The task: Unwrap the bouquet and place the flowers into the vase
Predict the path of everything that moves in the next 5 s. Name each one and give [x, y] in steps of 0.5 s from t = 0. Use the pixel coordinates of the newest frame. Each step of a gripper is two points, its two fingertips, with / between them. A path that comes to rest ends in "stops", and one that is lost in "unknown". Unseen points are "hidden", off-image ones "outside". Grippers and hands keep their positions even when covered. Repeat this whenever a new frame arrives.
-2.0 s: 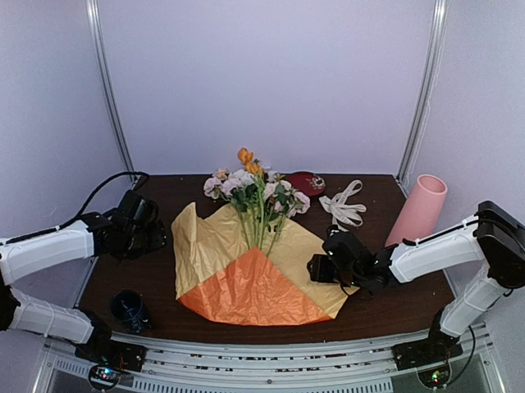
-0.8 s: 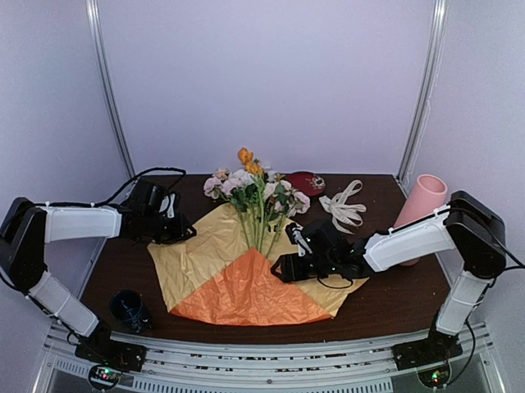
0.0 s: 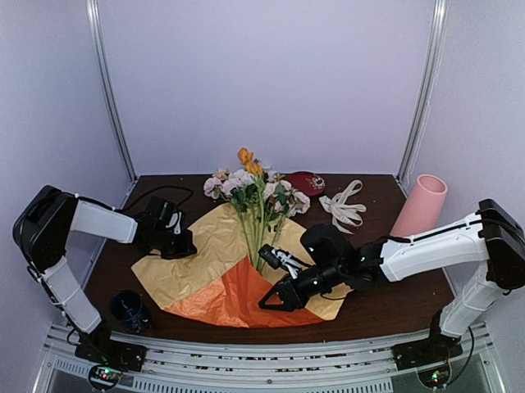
yellow and orange wrapping paper: [244, 272] [247, 280] [248, 284] [247, 286] [247, 286] [249, 286] [258, 285] [265, 285] stops
pink flower stem: [284, 223] [284, 223] [284, 223] [284, 223] [284, 223] [284, 223] [291, 221] [296, 219] stops
robot's left gripper: [195, 251]/[196, 251] [202, 245]/[202, 245] [204, 241]/[205, 241] [199, 244]/[199, 244] [200, 245]/[200, 245] [203, 244]/[203, 244] [210, 241]/[210, 241] [198, 248]/[206, 245] [174, 180]/[203, 180] [186, 184]/[211, 191] [191, 191]/[215, 199]
robot's right gripper: [261, 304]/[266, 300] [271, 365]/[277, 350] [256, 351]/[273, 314] [287, 234]/[313, 228] [301, 232]/[323, 231] [300, 233]/[307, 233] [314, 227]/[314, 227] [312, 220]/[330, 223] [297, 197]/[316, 200] [285, 232]/[300, 236] [286, 237]/[296, 242]

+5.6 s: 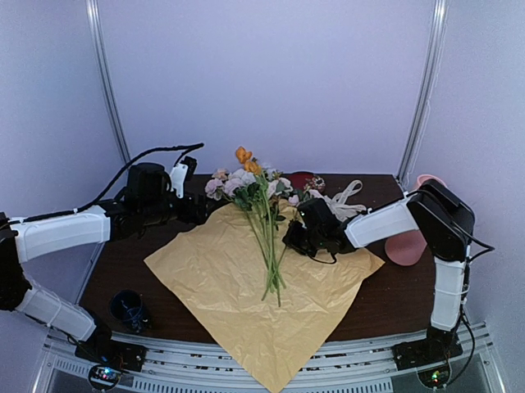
pink flower stem: [296, 219] [297, 216] [311, 148] [337, 94] [329, 95] [320, 97] [319, 94] [317, 96] [318, 100] [322, 101] [363, 80]
robot's left gripper: [194, 196]/[217, 204] [193, 196]/[216, 204] [202, 186]/[223, 198] [273, 194]/[281, 221] [293, 213]/[294, 233] [298, 230]/[298, 234] [296, 226]/[296, 226] [293, 227]/[293, 228] [292, 231]/[292, 231] [289, 222]/[294, 236] [199, 153]/[233, 167]
robot's right gripper: [285, 239]/[289, 241] [290, 235]/[291, 235] [304, 182]/[305, 182] [319, 157]/[320, 157] [304, 165]/[304, 165] [302, 167]/[303, 167] [293, 161]/[306, 155] [299, 149]/[316, 144] [297, 140]/[307, 138] [304, 138]/[306, 138] [340, 94]/[342, 94]

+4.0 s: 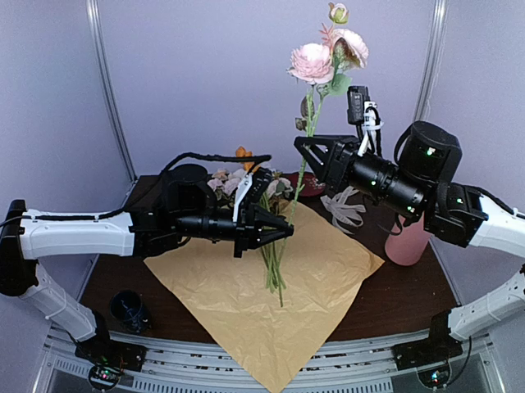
pink flower stem: [318, 100] [322, 101] [367, 78] [416, 65] [446, 71] [456, 90] [436, 134] [423, 160] [420, 164] stops
robot's left gripper: [292, 231]/[292, 231] [288, 219]/[294, 238] [192, 151]/[226, 164] [166, 183]/[197, 193] [170, 186]/[200, 196] [172, 187]/[202, 197] [178, 192]/[207, 203] stops
robot's right gripper: [297, 140]/[306, 139] [305, 138]/[306, 137] [347, 88]/[349, 88] [436, 65]/[438, 66] [460, 79]/[462, 80] [448, 107]/[451, 107] [427, 152]/[429, 153] [420, 165]/[429, 168] [416, 162]/[439, 169] [415, 151]/[441, 157] [382, 128]/[402, 133]

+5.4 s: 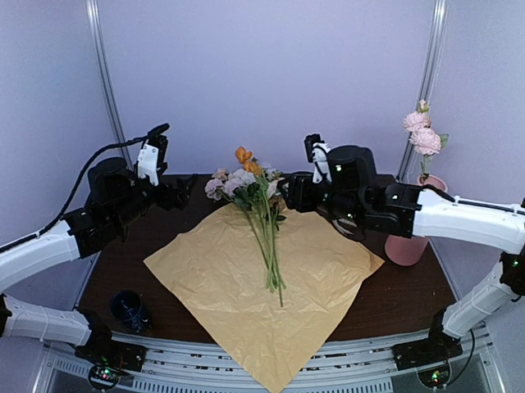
pale peach rose stem: [276, 219] [276, 219] [276, 219] [276, 219] [276, 219] [276, 218] [284, 206] [298, 127] [311, 83] [306, 83] [300, 82]
robot's left gripper: [167, 166]/[197, 177] [175, 187]/[203, 199] [180, 190]/[208, 202] [182, 191]/[209, 203] [183, 191]/[211, 203] [183, 191]/[211, 203] [183, 191]/[210, 202] [192, 184]/[217, 199] [261, 200]/[265, 228] [276, 215]/[275, 232] [279, 226]/[279, 231]
robot's right gripper: [280, 184]/[302, 183] [285, 245]/[296, 244] [278, 256]/[287, 257] [276, 257]/[284, 257] [274, 257]/[280, 258] [277, 256]/[278, 256] [285, 242]/[286, 242] [295, 187]/[295, 187] [292, 165]/[292, 165] [286, 169]/[287, 169] [283, 172]/[283, 172]

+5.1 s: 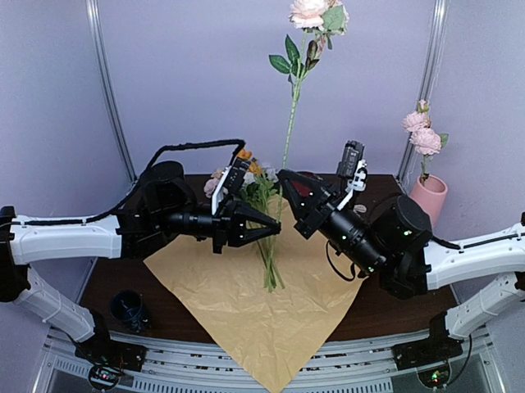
pale peach rose stem: [299, 82] [284, 78] [299, 92] [310, 101] [308, 103] [317, 91] [334, 71] [433, 43] [454, 62] [476, 72] [466, 92]
robot's left gripper: [279, 228]/[279, 229] [272, 220]/[272, 221] [264, 233]/[264, 234] [262, 239]/[262, 239] [262, 239]/[262, 240] [260, 234]/[263, 243] [212, 167]/[239, 194] [197, 173]/[228, 202] [201, 185]/[231, 211] [203, 188]/[233, 214] [205, 192]/[235, 217]
robot's right gripper: [282, 172]/[283, 172] [272, 168]/[291, 164] [299, 121]/[317, 123] [290, 129]/[302, 131] [292, 127]/[297, 128] [293, 127]/[294, 127] [333, 84]/[334, 84] [441, 49]/[443, 50] [454, 84]/[456, 84] [468, 88]/[470, 88] [456, 104]/[458, 104]

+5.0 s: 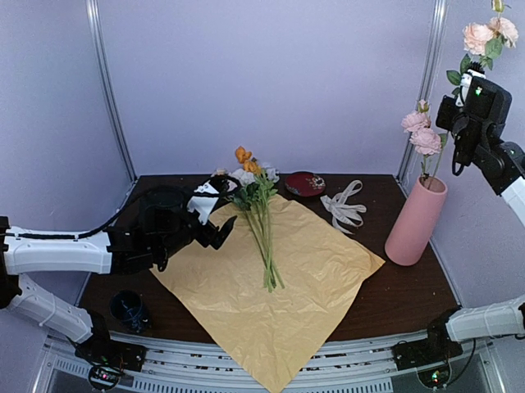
pale peach rose stem: [466, 92] [454, 131] [450, 147] [452, 161] stops
robot's left gripper: [205, 192]/[235, 217] [207, 194]/[235, 220] [207, 196]/[236, 222] [209, 198]/[237, 223] [210, 199]/[237, 224] [210, 197]/[238, 222] [186, 178]/[216, 191] [179, 195]/[206, 206] [185, 192]/[210, 203] [188, 194]/[212, 204] [190, 194]/[214, 204]
robot's right gripper: [456, 104]/[458, 104] [443, 147]/[444, 148] [437, 167]/[438, 167] [431, 169]/[440, 173] [426, 158]/[448, 166] [416, 129]/[431, 135] [296, 161]/[316, 159] [275, 223]/[289, 224] [266, 225]/[276, 228] [266, 228]/[274, 230] [267, 232]/[270, 233]

